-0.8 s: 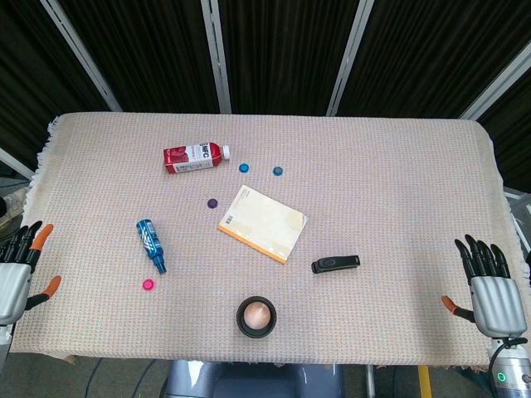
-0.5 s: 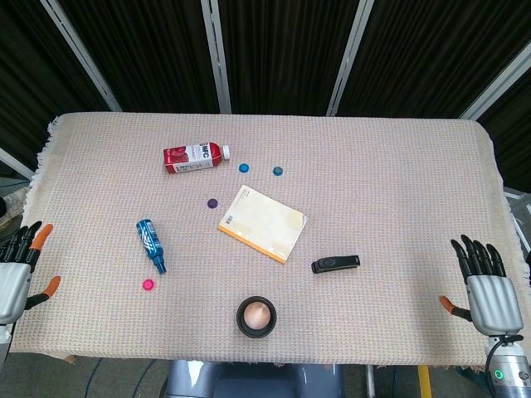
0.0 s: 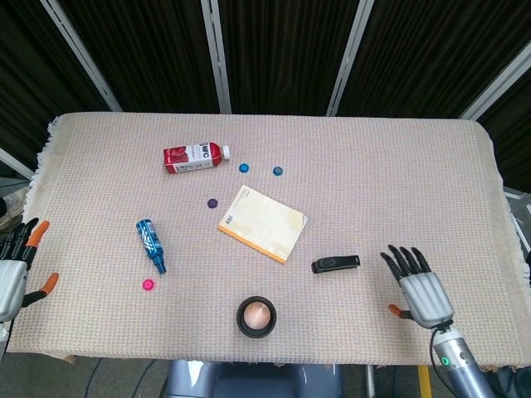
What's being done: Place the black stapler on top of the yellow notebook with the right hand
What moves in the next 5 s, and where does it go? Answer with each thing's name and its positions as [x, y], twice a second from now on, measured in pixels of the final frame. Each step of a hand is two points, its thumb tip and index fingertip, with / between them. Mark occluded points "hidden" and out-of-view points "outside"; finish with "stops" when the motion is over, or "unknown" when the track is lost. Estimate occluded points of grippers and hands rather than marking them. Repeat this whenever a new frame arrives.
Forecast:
black stapler: [335, 264] [335, 264] [335, 264] [337, 269] [334, 271] [325, 270] [297, 264] [274, 249] [263, 234] [261, 229] [260, 228]
left robot hand: [56, 274]/[46, 222] [54, 272]/[43, 219] [52, 272]/[42, 220] [50, 273]/[38, 220] [50, 274]/[39, 221] [50, 274]/[40, 222] [47, 272]/[36, 220] [46, 267]/[34, 215] [42, 263]/[27, 211] [39, 261]/[24, 210] [38, 261]/[23, 210]
right robot hand: [391, 307]/[382, 254] [357, 293]/[346, 252] [338, 286]/[328, 254] [331, 283]/[323, 258] [328, 283]/[319, 260] [320, 283]/[310, 260] [293, 277]/[281, 254] [269, 262]/[257, 239] [257, 245]/[245, 224] [256, 239]/[239, 211] [257, 236]/[234, 200]

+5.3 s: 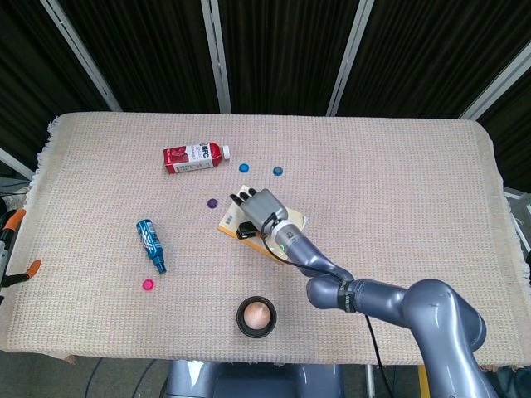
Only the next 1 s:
right robot hand: [258, 235]/[231, 196] [275, 236]/[248, 192] [371, 244]/[362, 191]

